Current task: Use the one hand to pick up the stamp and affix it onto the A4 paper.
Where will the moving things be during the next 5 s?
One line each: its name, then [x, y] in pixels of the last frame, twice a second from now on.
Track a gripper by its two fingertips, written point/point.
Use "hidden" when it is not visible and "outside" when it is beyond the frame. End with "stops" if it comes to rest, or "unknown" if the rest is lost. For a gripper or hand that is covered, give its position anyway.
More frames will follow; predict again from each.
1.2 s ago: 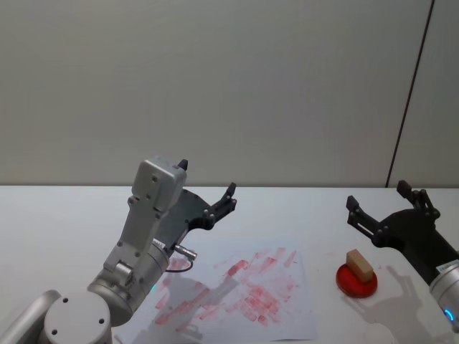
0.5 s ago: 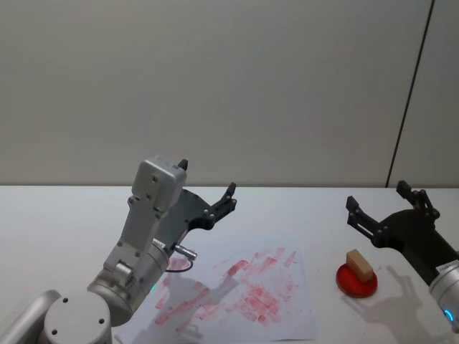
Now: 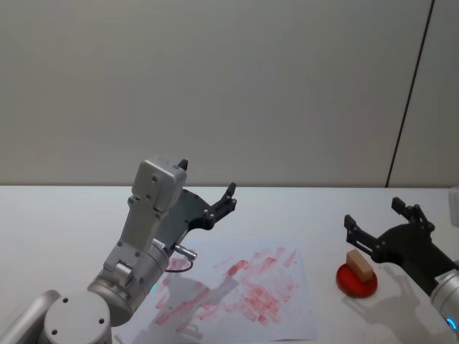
wooden block stamp: [359, 266] [359, 266] [359, 266] [359, 266] [359, 265] [358, 257] [338, 247] [319, 255] [302, 267] [291, 278] [291, 284]
right gripper: [348, 219]/[395, 201] [349, 241]/[393, 223] [347, 259]/[389, 241] [343, 267]/[380, 251] [346, 265]/[371, 255] [349, 252]/[364, 245] [329, 242]/[342, 235] [310, 250]/[323, 242] [292, 263]/[304, 254] [282, 274]/[293, 264] [281, 280]/[292, 270]

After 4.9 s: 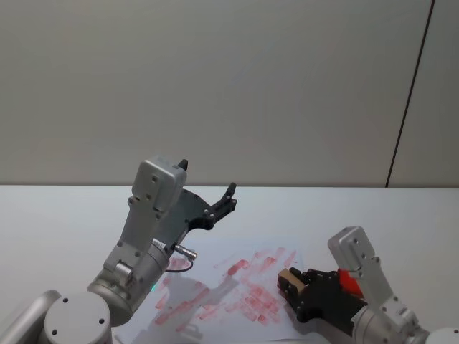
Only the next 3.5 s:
wooden block stamp: [291, 284] [291, 285] [291, 280] [301, 231] [331, 230] [353, 247] [359, 257] [356, 265]
right gripper: [281, 279]/[293, 270] [281, 281]/[292, 272] [282, 275]/[293, 267] [291, 228]/[305, 219] [321, 225]/[335, 218] [343, 242]/[357, 234] [347, 252]/[362, 245] [342, 257]/[367, 245]

